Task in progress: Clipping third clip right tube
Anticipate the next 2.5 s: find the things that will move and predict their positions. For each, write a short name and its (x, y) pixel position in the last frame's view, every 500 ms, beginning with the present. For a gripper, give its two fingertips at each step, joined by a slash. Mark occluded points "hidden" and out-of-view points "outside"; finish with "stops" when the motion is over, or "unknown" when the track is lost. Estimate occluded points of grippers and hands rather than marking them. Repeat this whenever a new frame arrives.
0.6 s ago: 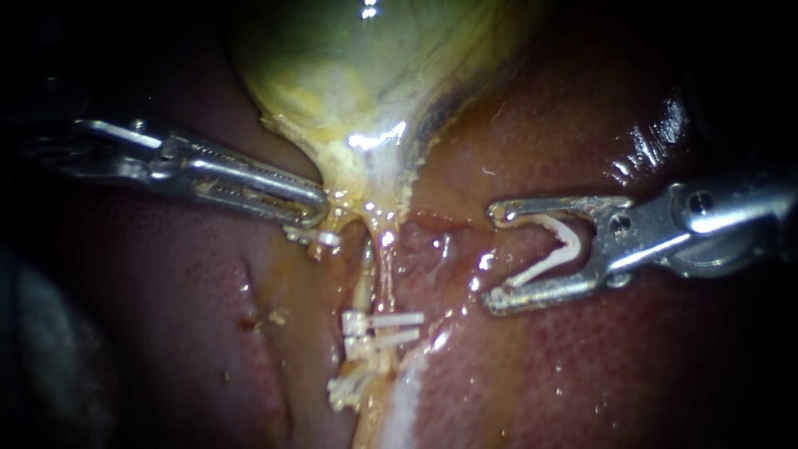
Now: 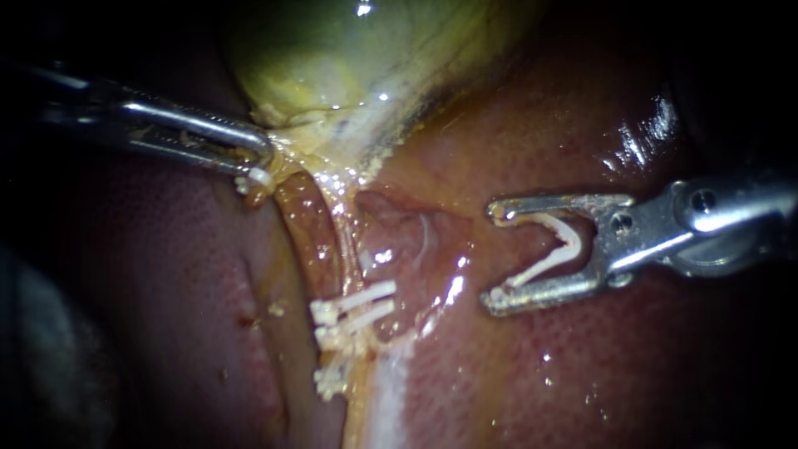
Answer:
white surgical clip: (545, 248) (471, 241) (397, 235) (340, 215) (324, 184) (325, 170)
tissue tube with white clips: (355, 307) (356, 308) (356, 310) (356, 302) (356, 288) (358, 283)
right gripper: (487, 211)/(481, 301) (419, 209)/(408, 285) (351, 207)/(335, 269) (296, 192)/(276, 240) (278, 161)/(262, 198) (281, 149)/(271, 172)

